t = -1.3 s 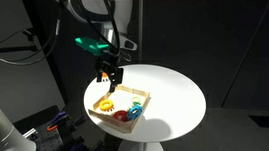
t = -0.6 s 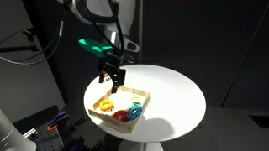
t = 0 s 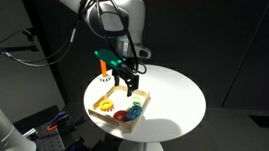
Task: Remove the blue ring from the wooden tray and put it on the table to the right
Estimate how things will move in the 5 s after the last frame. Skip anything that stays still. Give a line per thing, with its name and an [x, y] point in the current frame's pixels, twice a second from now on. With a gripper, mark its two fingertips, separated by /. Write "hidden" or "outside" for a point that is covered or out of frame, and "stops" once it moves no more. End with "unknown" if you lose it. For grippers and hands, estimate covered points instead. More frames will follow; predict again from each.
blue ring: [134, 112] [134, 112] [134, 112] [134, 112] [134, 112] [134, 112] [134, 112] [134, 112] [137, 110] [142, 107] [146, 112]
gripper: [128, 96]/[117, 87] [132, 97]/[120, 87] [132, 99]/[120, 89] [136, 104]/[125, 93] [140, 110]/[129, 98] [141, 115]/[130, 104] [142, 118]/[131, 107] [141, 118]/[134, 110] [142, 114]/[138, 110] [148, 112]/[144, 108] [157, 118]/[153, 114]

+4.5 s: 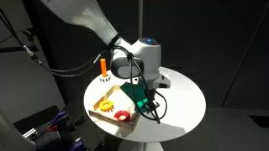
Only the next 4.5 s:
blue ring: [142, 107] [146, 113] [149, 119] [147, 128] [146, 130] [148, 131] stops
gripper: [148, 113]/[144, 109] [157, 119]/[153, 114] [155, 126]/[151, 121] [151, 132]/[148, 127] [151, 136]/[144, 126] [153, 137]/[142, 122] [152, 121]/[140, 108] [146, 103]/[135, 94] [141, 87]/[129, 80] [136, 73]/[124, 67]

